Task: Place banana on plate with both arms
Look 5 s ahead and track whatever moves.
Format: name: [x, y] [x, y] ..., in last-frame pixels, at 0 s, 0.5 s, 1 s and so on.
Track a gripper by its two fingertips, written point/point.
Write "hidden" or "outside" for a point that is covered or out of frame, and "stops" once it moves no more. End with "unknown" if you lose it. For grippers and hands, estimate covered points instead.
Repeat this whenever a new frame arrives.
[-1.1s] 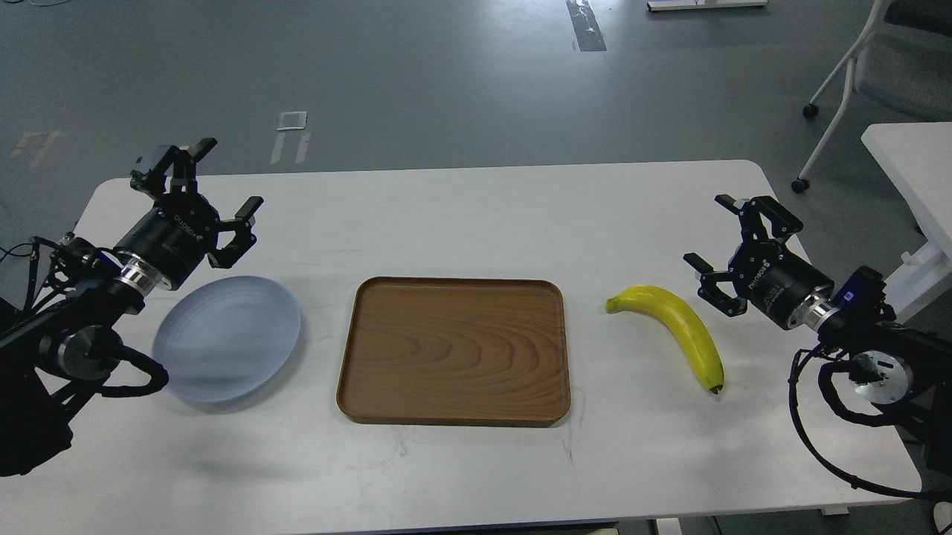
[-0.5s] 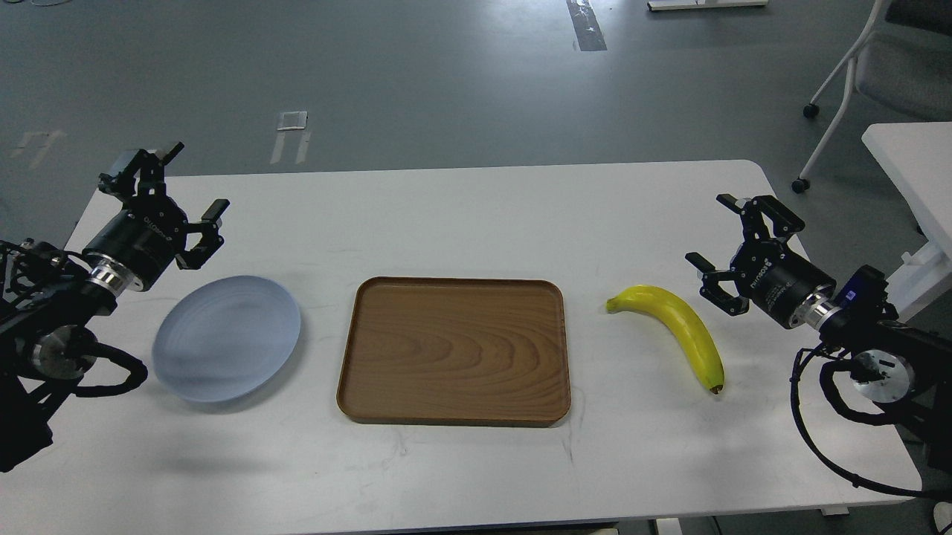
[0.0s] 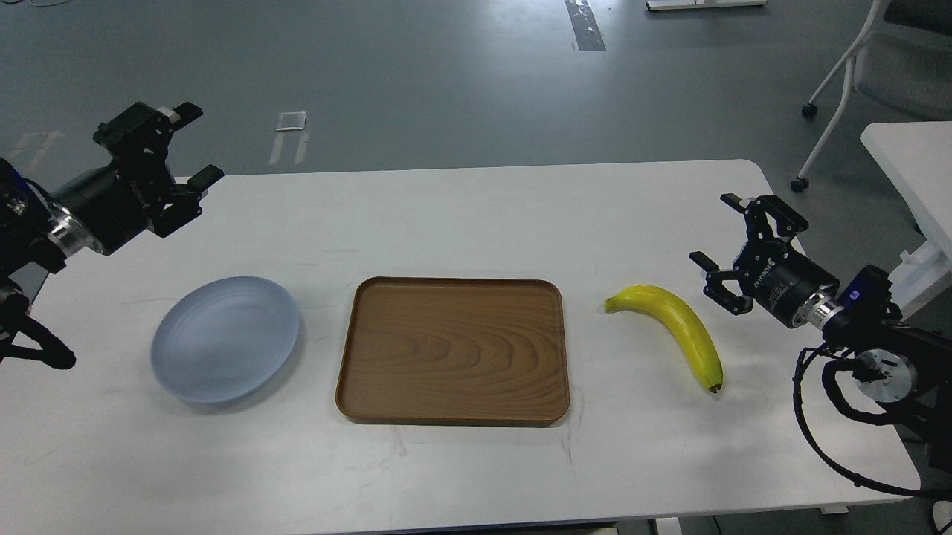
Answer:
light blue plate: [228, 339] [228, 339] [228, 339] [226, 339] [221, 336] [246, 310] [367, 256] [462, 325] [457, 337] [470, 343] [470, 343]
robot's left gripper: [180, 100]/[206, 160] [239, 237]/[194, 231] [190, 308]/[139, 305] [165, 326]/[133, 326] [157, 327]/[157, 327] [173, 283]/[173, 283] [317, 211]/[317, 211] [418, 272]/[418, 272] [415, 287]/[415, 287] [448, 282]/[408, 266] [384, 77]/[378, 130]

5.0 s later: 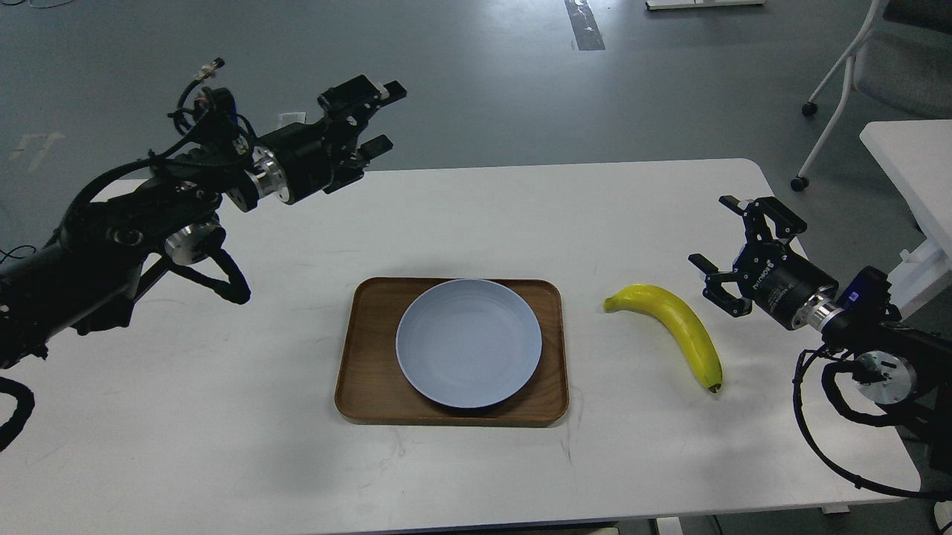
yellow banana: [677, 327] [677, 327] [677, 327] [677, 327] [677, 327] [675, 322] [647, 281] [516, 285] [480, 326] stops
robot's left gripper: [375, 75]/[372, 129] [210, 130]/[245, 185] [203, 134]/[240, 188] [201, 129]/[239, 184] [191, 117]/[233, 171] stops
robot's right gripper: [728, 199]/[696, 253] [711, 204]/[684, 258] [641, 183]/[666, 220] [663, 284]/[709, 273] [653, 313]/[695, 296] [665, 323]/[672, 320] [652, 266]/[658, 263] [502, 290]/[509, 287] [474, 321]/[487, 317] [469, 318]/[512, 306] [503, 186]/[542, 204]

